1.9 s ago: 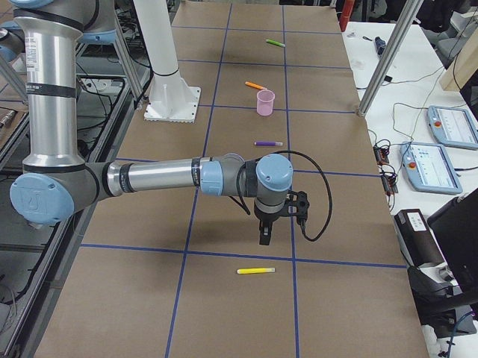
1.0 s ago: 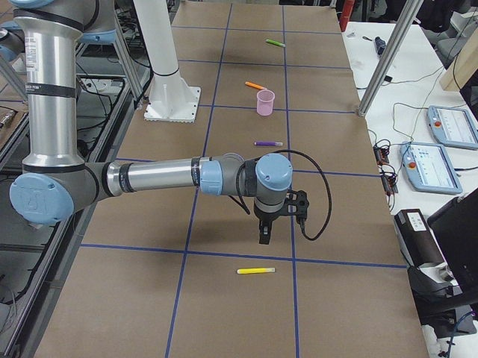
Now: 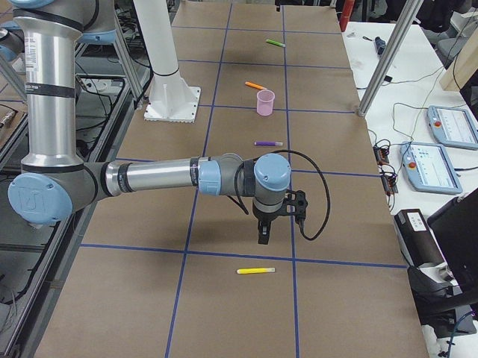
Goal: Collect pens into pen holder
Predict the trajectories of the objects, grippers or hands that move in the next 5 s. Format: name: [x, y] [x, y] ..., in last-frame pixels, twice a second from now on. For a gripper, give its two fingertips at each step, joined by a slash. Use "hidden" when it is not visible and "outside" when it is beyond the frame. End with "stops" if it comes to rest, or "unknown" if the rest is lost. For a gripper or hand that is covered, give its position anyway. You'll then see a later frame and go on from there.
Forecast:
robot's left gripper: [283, 8]/[279, 14] [282, 25]/[278, 30] [281, 33]/[277, 39] [281, 38]/[277, 44] [281, 42]/[278, 47] [281, 44]/[278, 48] [280, 45]/[279, 47] [279, 46]/[279, 47] [279, 46]/[278, 47] [281, 43]/[277, 48] [281, 43]/[277, 48]
robot's right gripper: [264, 212]/[263, 239] [264, 212]/[263, 238] [264, 212]/[263, 238] [264, 212]/[263, 238] [264, 211]/[263, 237] [265, 210]/[264, 236] [265, 209]/[265, 235] [269, 202]/[271, 226] [270, 200]/[273, 224] [268, 204]/[270, 228] [264, 206]/[266, 229]

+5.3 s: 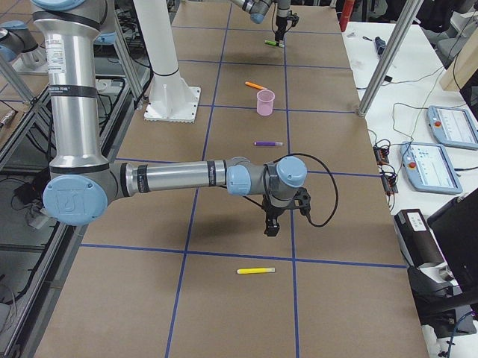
green pen: [274, 44] [274, 44] [274, 44] [274, 44] [274, 44] [275, 43] [276, 41] [280, 36] [285, 35] [291, 35] [293, 35]
robot's left gripper: [281, 43]/[277, 48] [281, 43]/[277, 48] [281, 44]/[277, 49] [280, 45]/[277, 49] [279, 47]/[277, 49] [279, 48]/[278, 49] [280, 45]/[279, 46] [284, 39]/[284, 41] [290, 39]/[290, 40] [295, 38]/[295, 39] [300, 38]/[300, 40]
robot's right gripper: [264, 210]/[267, 233] [270, 218]/[273, 241] [270, 219]/[272, 242] [270, 217]/[273, 240] [270, 217]/[273, 240] [270, 217]/[272, 240] [270, 221]/[272, 244] [269, 240]/[273, 263] [268, 247]/[273, 270] [265, 251]/[270, 275] [264, 255]/[267, 279]

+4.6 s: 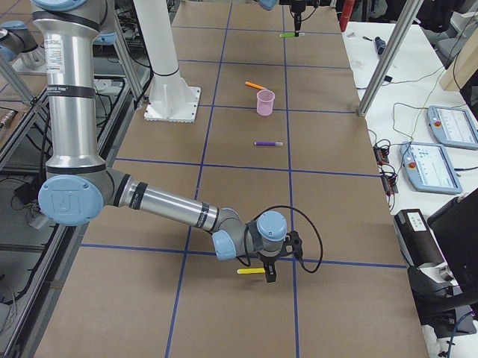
yellow pen: [256, 271] [256, 271] [256, 271] [256, 271] [256, 271] [256, 271] [256, 271] [256, 271] [256, 271] [260, 267] [265, 262]
robot's right gripper: [265, 252]/[269, 276] [264, 256]/[267, 280] [264, 260]/[266, 279] [264, 265]/[265, 278] [264, 265]/[265, 277] [265, 265]/[267, 276] [266, 264]/[267, 276] [265, 264]/[267, 275] [264, 265]/[265, 276] [265, 268]/[266, 272] [270, 262]/[271, 266]

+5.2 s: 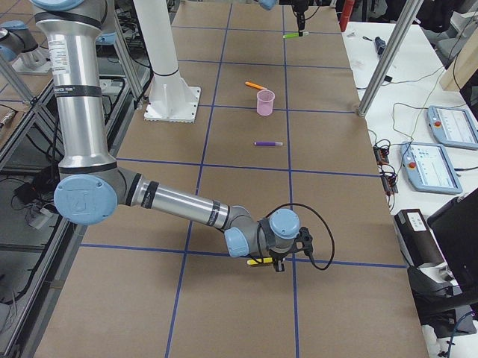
green pen: [296, 35] [290, 47] [285, 59] [283, 70] [280, 81] [274, 91] [268, 99] [267, 101] [267, 101] [267, 101] hidden
yellow pen: [267, 260] [279, 246] [290, 232] [294, 220] [298, 208] [300, 203] [301, 197] [303, 182] [300, 162] [296, 144] [293, 132]
robot's left gripper: [300, 37]/[301, 39] [297, 46]/[298, 47] [289, 59]/[290, 61] [279, 73]/[280, 74] [282, 79]/[283, 81] [280, 88]/[281, 89] [277, 88]/[278, 91] [273, 78]/[275, 87] [268, 75]/[266, 84] [266, 78]/[262, 86] [267, 84]/[262, 92]
robot's right gripper: [274, 257]/[275, 262] [290, 242]/[290, 246] [299, 228]/[300, 233] [305, 212]/[305, 216] [308, 203]/[309, 207] [309, 200]/[309, 205] [310, 197]/[311, 201] [312, 178]/[313, 182] [308, 156]/[308, 160] [304, 143]/[304, 147] [301, 130]/[301, 133]

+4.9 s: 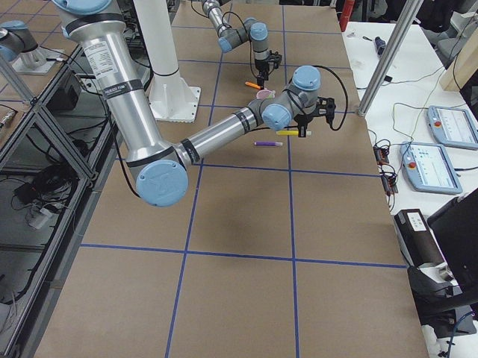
yellow pen: [294, 133] [292, 130] [291, 127] [290, 124] [290, 121] [290, 119] [289, 108] [286, 99] [283, 92] [280, 85] [275, 88]
orange pen: [256, 87] [256, 87] [256, 87] [256, 86] [256, 85] [256, 84] [265, 74] [273, 62] [279, 51] [285, 39] [287, 34]
robot's left gripper: [267, 83]/[262, 91] [265, 86]/[261, 94] [263, 87]/[259, 94] [261, 88]/[258, 94] [260, 90]/[258, 93] [260, 88]/[259, 90] [270, 77]/[270, 78] [280, 65]/[280, 67] [287, 53]/[287, 54] [291, 42]/[290, 43] [294, 37]/[293, 38]
robot's right gripper: [302, 132]/[302, 136] [300, 126]/[300, 129] [299, 125]/[299, 129] [298, 122]/[298, 126] [297, 121]/[297, 124] [297, 119]/[297, 122] [297, 108]/[297, 111] [293, 93]/[293, 96] [290, 85]/[289, 87] [285, 83]/[286, 85] [281, 84]/[281, 86]

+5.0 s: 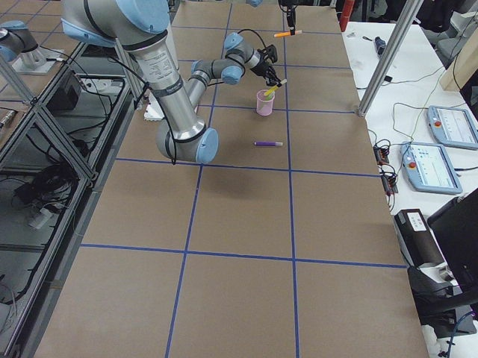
yellow pen: [275, 88] [271, 93] [268, 98] [266, 101] [266, 101] [266, 101] [266, 101] [266, 101] [266, 101] hidden hidden
orange pen: [288, 34] [291, 32] [294, 31] [293, 35] [291, 44] [288, 53] hidden hidden hidden hidden hidden
robot's left gripper: [294, 37]/[293, 38] [294, 37]/[293, 38] [295, 36]/[295, 37] [305, 31]/[305, 31] [297, 47]/[298, 48] [292, 54]/[292, 55] [286, 62]/[285, 63] [283, 73]/[282, 74] [284, 82]/[283, 83] [283, 85]/[282, 86] [283, 87]/[282, 88]
robot's right gripper: [280, 84]/[281, 86] [276, 85]/[277, 87] [273, 78]/[275, 89] [281, 81]/[282, 95] [288, 98]/[287, 112] [286, 112]/[285, 126] [286, 116]/[286, 130] [286, 117]/[286, 130] [286, 117]/[286, 131] [286, 119]/[286, 132] [285, 126]/[286, 140]

